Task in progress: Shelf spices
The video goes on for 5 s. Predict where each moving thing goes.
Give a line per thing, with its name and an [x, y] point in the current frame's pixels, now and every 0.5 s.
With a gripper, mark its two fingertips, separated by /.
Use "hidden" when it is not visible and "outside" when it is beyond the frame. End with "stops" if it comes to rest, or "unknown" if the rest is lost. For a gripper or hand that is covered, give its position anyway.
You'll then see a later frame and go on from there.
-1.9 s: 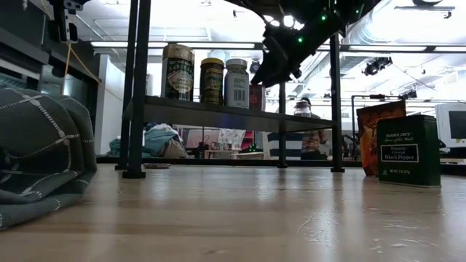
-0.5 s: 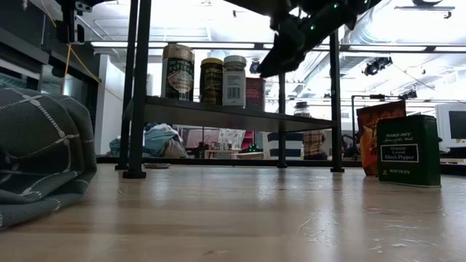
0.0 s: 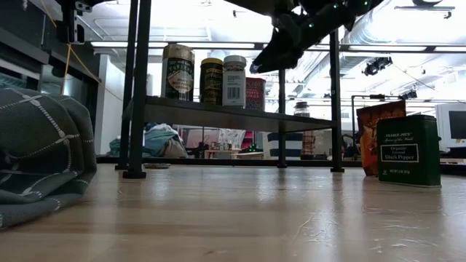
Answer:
robot's right gripper: [253, 66]/[257, 73] [249, 87]/[257, 90] [257, 83]/[264, 88] [258, 37]/[268, 50] [245, 57]/[261, 69] [229, 25]/[242, 43] [235, 22]/[253, 53] [253, 53]/[277, 69] [247, 66]/[269, 76] [242, 80]/[263, 91] [242, 85]/[260, 93]

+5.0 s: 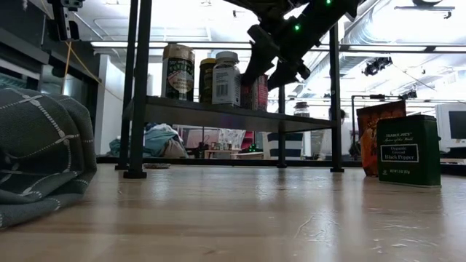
red smoked paprika tin: [253, 92] [267, 90] [304, 87] [309, 123] [308, 150] stops
white-lidded seasoning jar: [226, 79] [226, 79] [226, 79] [226, 79] [226, 79] [226, 79] [226, 79] [226, 79] [239, 66] [307, 34] [394, 35]
robot's left gripper: outside outside outside [118, 1]/[118, 1] [116, 7]/[116, 7] [113, 8]/[113, 8] [98, 18]/[98, 18] [97, 23]/[97, 23] [95, 22]/[95, 22] [93, 26]/[93, 26] [111, 52]/[111, 52]
robot's right gripper: [242, 85]/[260, 93] [262, 80]/[272, 83] [324, 46]/[332, 57] [304, 121]/[316, 128] [306, 111]/[317, 126] [302, 65]/[313, 87] [240, 48]/[259, 67] [221, 60]/[238, 69] [211, 77]/[224, 85] [301, 25]/[309, 35] [393, 30]/[395, 47]

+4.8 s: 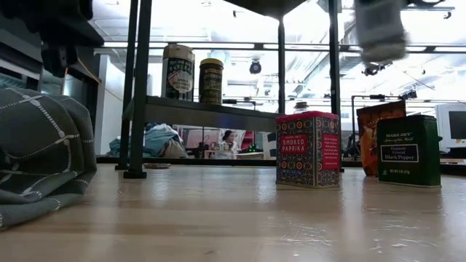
white-lidded seasoning jar: [380, 15] [414, 67] [448, 119] [451, 119] stops
yellow-lidded chili onion can: [211, 82] [211, 82] [211, 82] [211, 82] [211, 82] [211, 82] [211, 82] [211, 82] [211, 82] [243, 71] [246, 60]
robot's left gripper: [104, 46]/[104, 46] [123, 52]/[123, 52] [116, 51]/[116, 51] [107, 58]/[107, 58] [112, 57]/[112, 57] [115, 55]/[115, 55] [123, 54]/[123, 54] [135, 54]/[135, 54] [124, 21]/[124, 21] [133, 17]/[133, 17] [125, 34]/[125, 34]
robot's right gripper: [360, 4]/[366, 21] [416, 87]/[413, 101] [430, 105]/[421, 121] [445, 68]/[419, 102] outside/[310, 10] [210, 54]/[230, 68] [206, 60]/[223, 70] [201, 65]/[214, 76] [203, 68]/[213, 76] [234, 46]/[243, 56] [268, 33]/[282, 45]

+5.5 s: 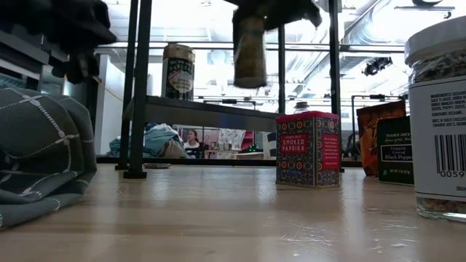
yellow-lidded chili onion can: [250, 49] [275, 22] [173, 119] [171, 131] stops
green-labeled jar with copper lid: [178, 73] [178, 73] [178, 73] [178, 73] [178, 73] [178, 73] [172, 84] [170, 89] stops
robot's left gripper: [113, 39]/[113, 39] [108, 29]/[108, 29] [124, 52]/[124, 52] [121, 20]/[121, 20] outside outside [144, 19]/[144, 19] [128, 34]/[128, 34] [96, 44]/[96, 44] [100, 71]/[100, 71] [128, 75]/[128, 75]
robot's right gripper: [240, 16]/[253, 32] outside/[271, 2] [162, 75]/[183, 95] [190, 48]/[212, 80] [283, 23]/[306, 40] [289, 20]/[304, 28] [305, 34]/[305, 34] [290, 10]/[290, 10] [203, 7]/[211, 22] [185, 69]/[196, 81] [181, 53]/[190, 64]

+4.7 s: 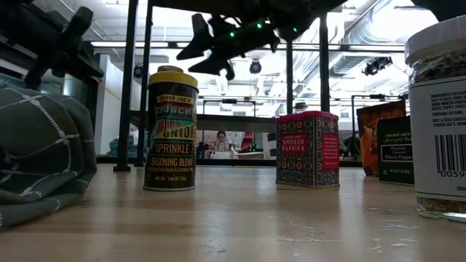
green-labeled jar with copper lid: [170, 90] [170, 90] [173, 90] [178, 90] [183, 90] stops
black metal shelf rack: [224, 85] [224, 85] [229, 85] [236, 85] [243, 85] [246, 85] stops
small glass jar with silver lid: [301, 115] [301, 115] [304, 115] [310, 115] [315, 114] [317, 114] stops
robot's left gripper: [106, 74]/[106, 74] [133, 75]/[133, 75] [170, 92]/[170, 92] [190, 83]/[190, 83] [187, 83]/[187, 83] [175, 98]/[175, 98] [174, 97]/[174, 97] [178, 94]/[178, 94] [191, 98]/[191, 98] stops
robot's right gripper: [178, 59]/[188, 71] [181, 49]/[188, 61] [181, 50]/[186, 63] [187, 67]/[191, 79] [188, 62]/[193, 72] [202, 60]/[207, 70] [182, 65]/[197, 78] [184, 62]/[200, 70] [183, 67]/[198, 75] [182, 60]/[195, 69] [184, 64]/[194, 70]

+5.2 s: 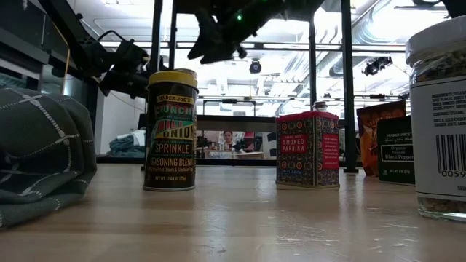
green-labeled jar with copper lid: [183, 91] [183, 91] [183, 91] [180, 91] [177, 90] [174, 88] [173, 87] [173, 87] [177, 88] [181, 89] [185, 91]
robot's left gripper: [190, 98]/[190, 98] [188, 98]/[188, 98] [188, 98]/[188, 98] [188, 98]/[188, 98] [187, 105]/[187, 105] [193, 108]/[193, 108] [197, 105]/[197, 105] [196, 103]/[196, 103] [196, 102]/[196, 102] [197, 100]/[197, 100] [190, 95]/[190, 95]
robot's right gripper: [189, 60]/[200, 65] [193, 63]/[206, 69] [188, 69]/[201, 76] [183, 67]/[194, 76] [180, 72]/[191, 80] [176, 74]/[186, 82] [176, 77]/[187, 83] [177, 75]/[188, 85] [176, 84]/[192, 95] [176, 79]/[194, 94] [174, 72]/[192, 88]

